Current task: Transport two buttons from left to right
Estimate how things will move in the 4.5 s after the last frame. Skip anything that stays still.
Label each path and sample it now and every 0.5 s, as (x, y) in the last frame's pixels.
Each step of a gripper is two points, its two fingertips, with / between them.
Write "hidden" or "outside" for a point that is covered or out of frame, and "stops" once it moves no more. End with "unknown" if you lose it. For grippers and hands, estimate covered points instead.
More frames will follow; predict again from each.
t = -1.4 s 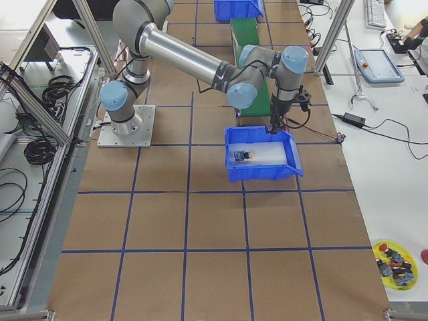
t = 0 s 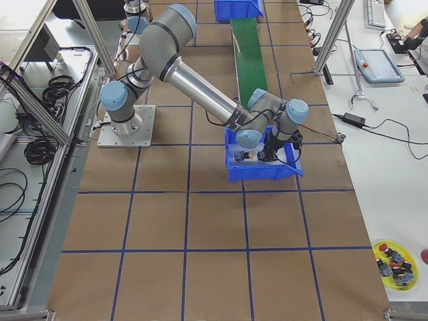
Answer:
robot's right gripper: (264, 154)/(265, 161) (265, 148)/(267, 163) (269, 138)/(272, 155) (275, 106)/(278, 123) (259, 58)/(261, 74) (240, 38)/(241, 53) (231, 42)/(232, 56) stops

